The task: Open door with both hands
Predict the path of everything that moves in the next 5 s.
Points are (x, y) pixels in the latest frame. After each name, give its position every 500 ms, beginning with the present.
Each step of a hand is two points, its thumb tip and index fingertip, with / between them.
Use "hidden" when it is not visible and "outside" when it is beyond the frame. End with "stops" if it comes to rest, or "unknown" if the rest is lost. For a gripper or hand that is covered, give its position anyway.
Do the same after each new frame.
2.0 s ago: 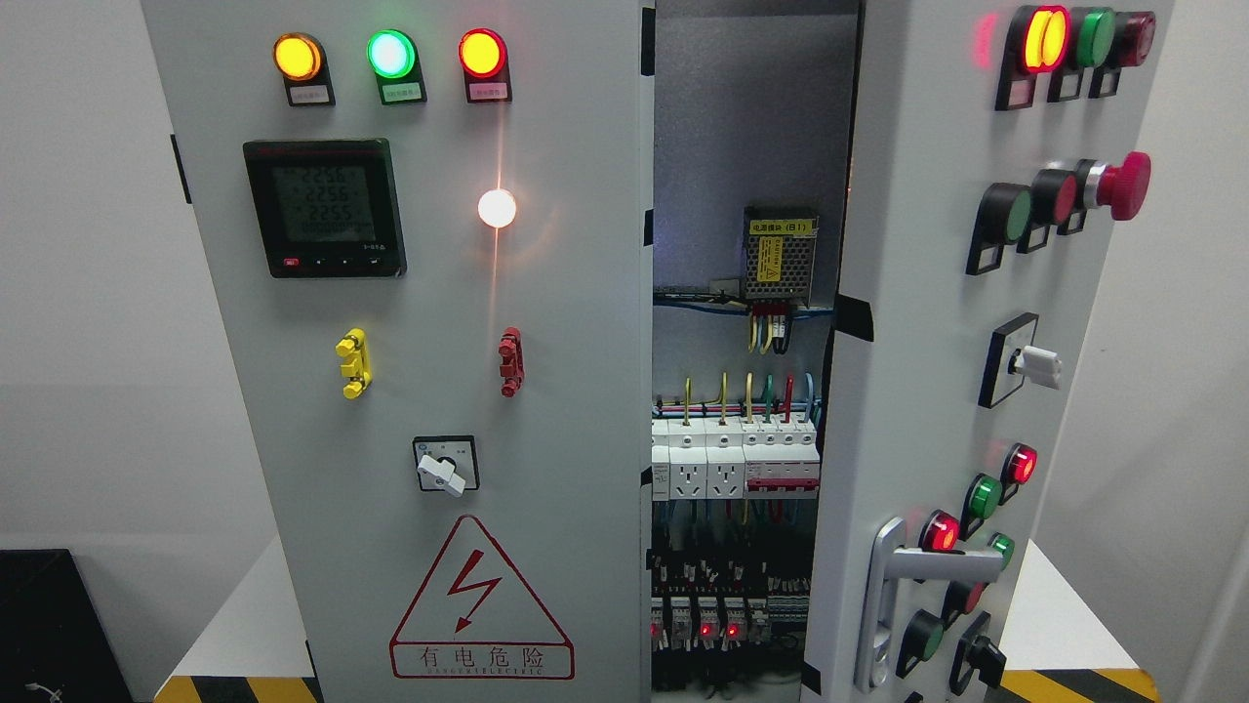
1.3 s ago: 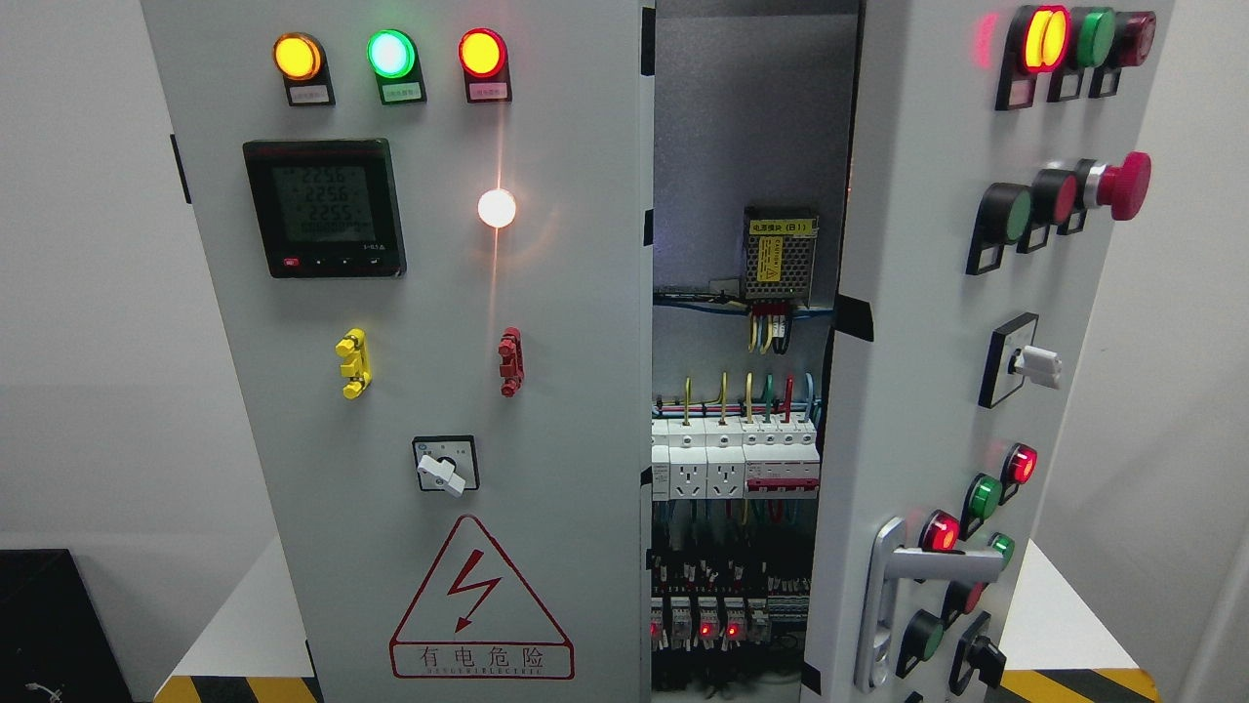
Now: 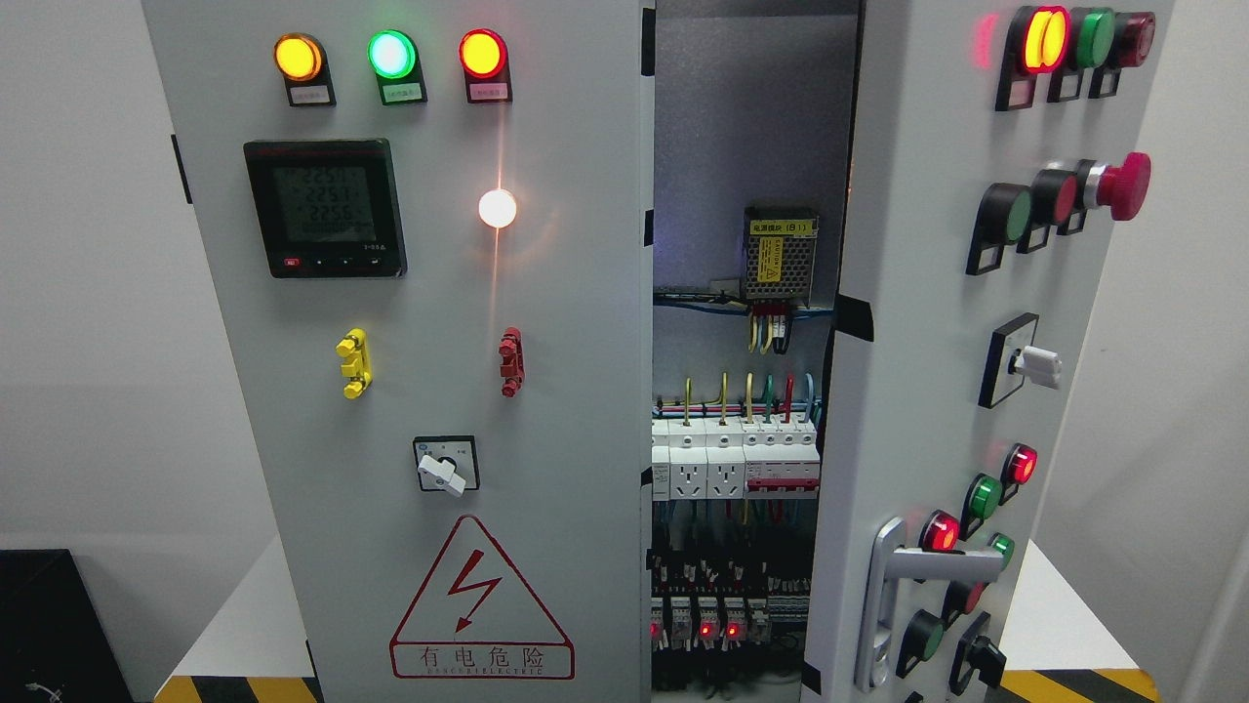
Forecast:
left hand: outside outside outside outside (470, 521)/(603, 486) (490, 454)/(643, 442) (530, 368)/(700, 378) (583, 302)/(760, 327) (649, 287)/(831, 318) (700, 295)/(880, 332) (746, 306)/(922, 349)

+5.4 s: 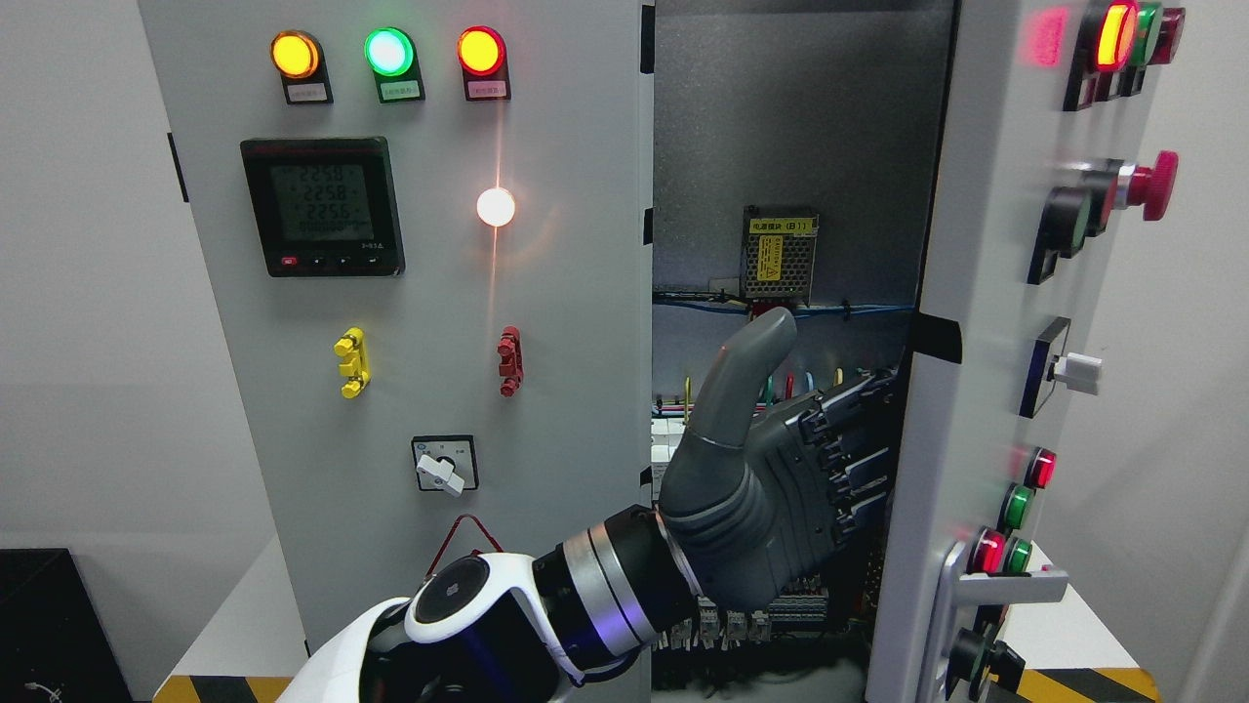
grey cabinet door with handle and buttons: (1015, 351) (1094, 351) (1151, 361) stops
left hand: (784, 314)/(956, 363) (874, 346)/(1057, 394) (1001, 383)/(1196, 441) (1126, 397)/(1234, 465) (1227, 399)/(1247, 477) (1247, 397)/(1247, 482) (1247, 399)/(1247, 487) (1247, 409)/(1247, 498) (1247, 412)/(1247, 500) (1227, 414)/(1247, 489) (1061, 441)/(1176, 498)

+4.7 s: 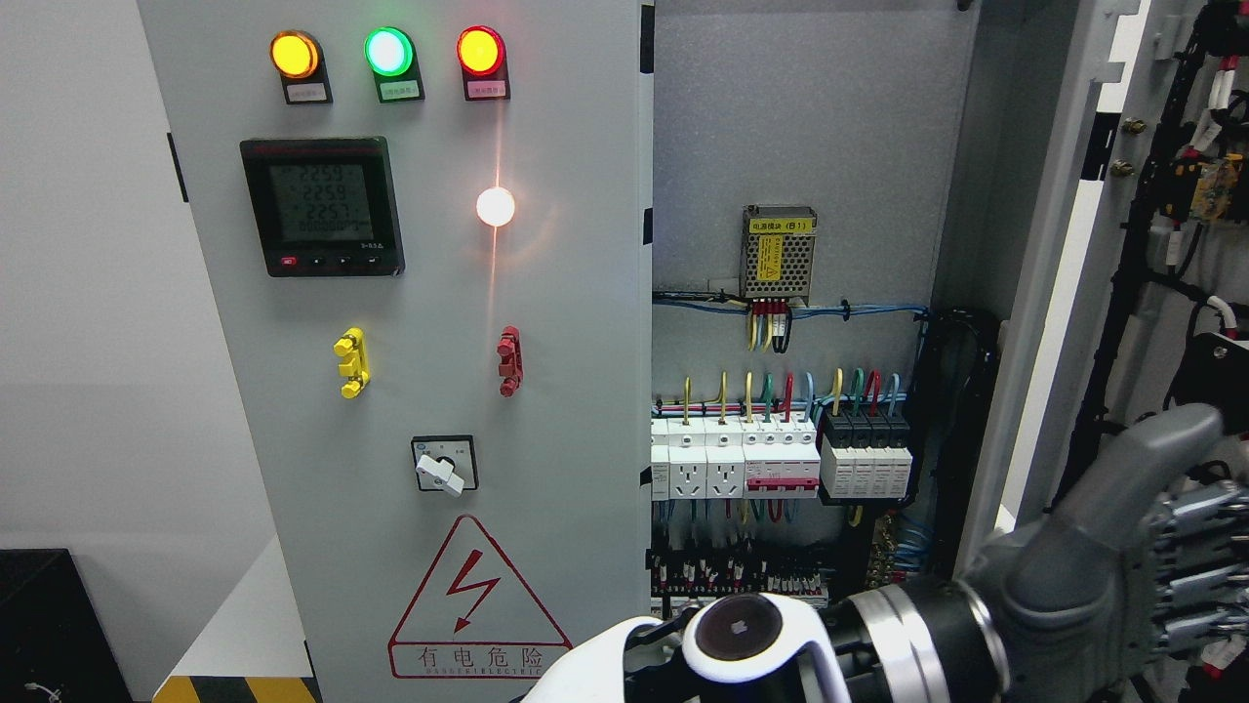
left hand: (1212, 416)/(1247, 482) (953, 459)/(1124, 510) (747, 569)/(896, 604) outside outside outside outside outside outside outside outside

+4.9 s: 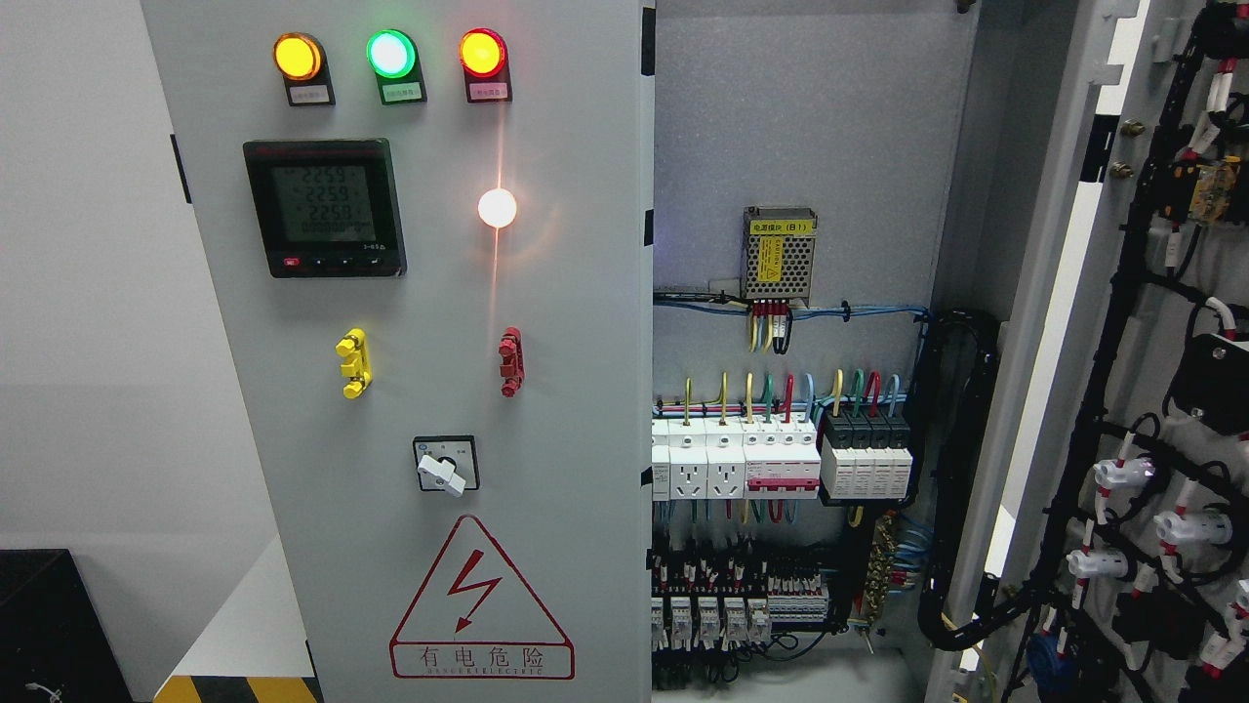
right hand: outside outside outside outside outside outside outside outside (797, 587)/(740, 505) (769, 501)/(719, 431) (746, 440)/(705, 387)

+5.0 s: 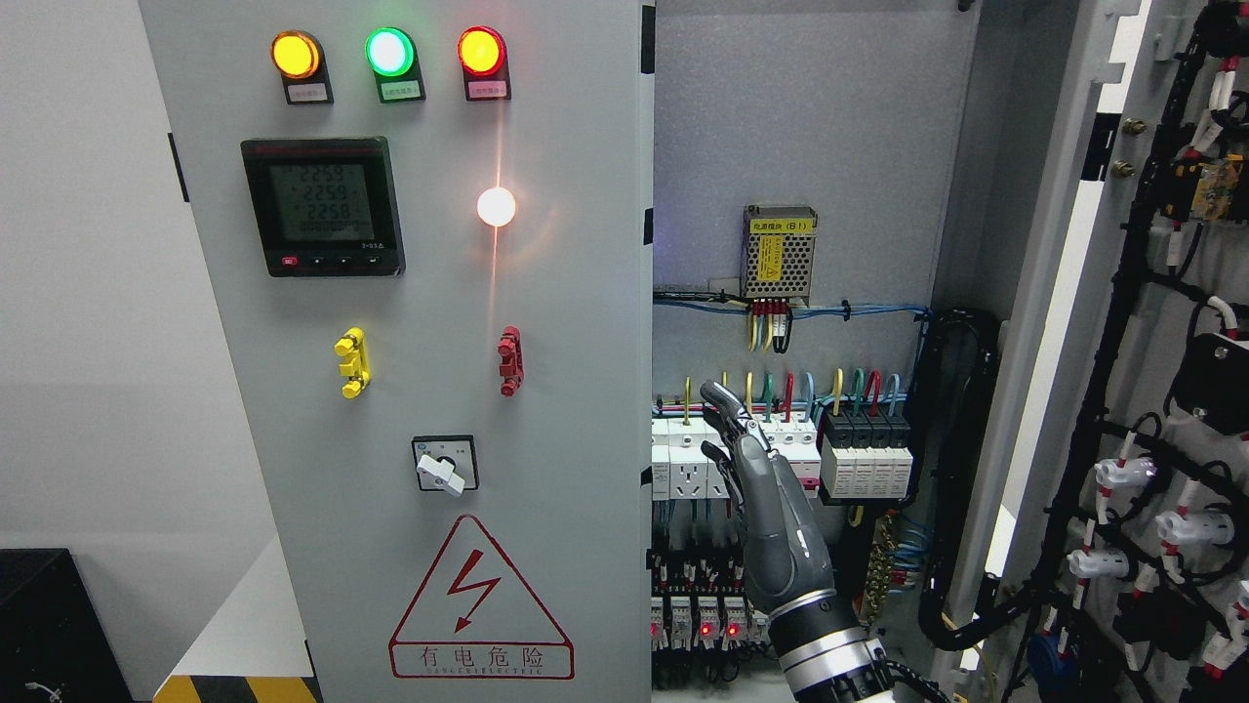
right hand: (746, 439)/(705, 387) (733, 415)/(696, 372) (741, 398)/(703, 364) (754, 388)/(715, 360) (765, 383)/(724, 355) (758, 385)/(712, 360) (754, 389)/(704, 362) (754, 387)/(704, 357) (750, 382)/(702, 347) (736, 378)/(690, 347) (723, 377)/(677, 350)

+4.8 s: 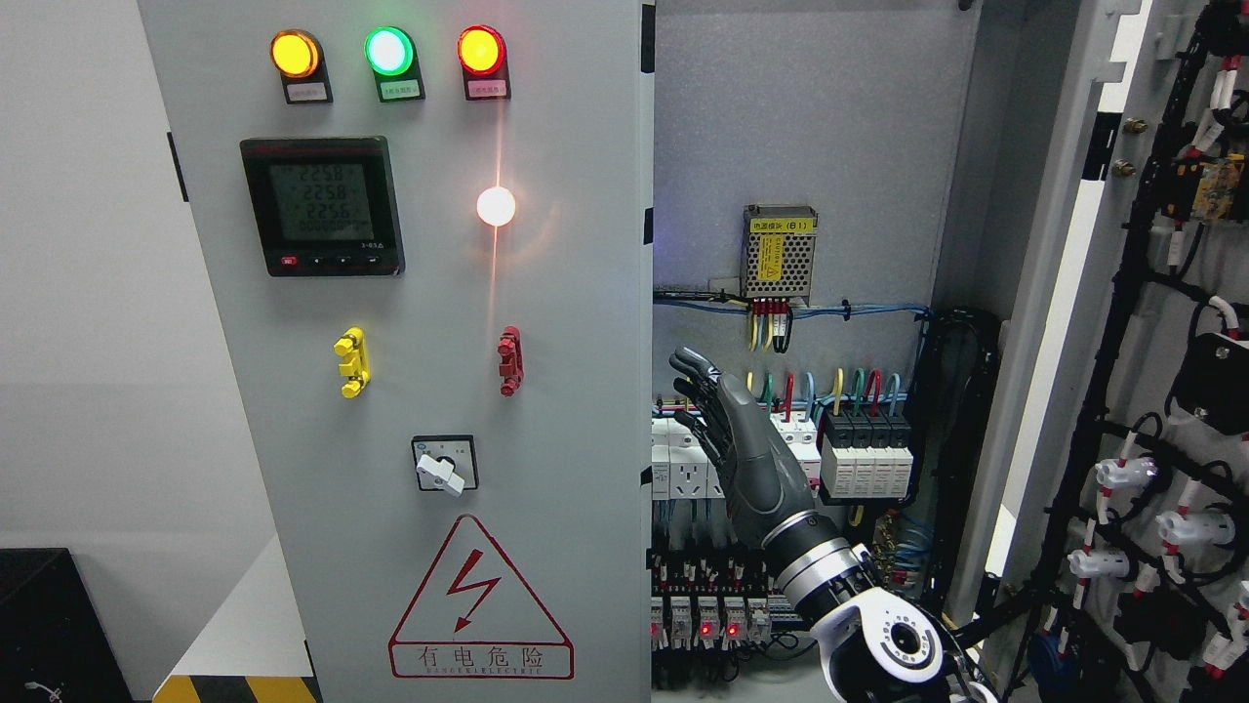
right hand: (726, 377)/(681, 350) (719, 376)/(670, 350) (712, 375)/(660, 350) (706, 373)/(650, 344) (699, 375)/(640, 351) (700, 373)/(635, 353) (702, 372)/(631, 354) (704, 373)/(629, 356) stops

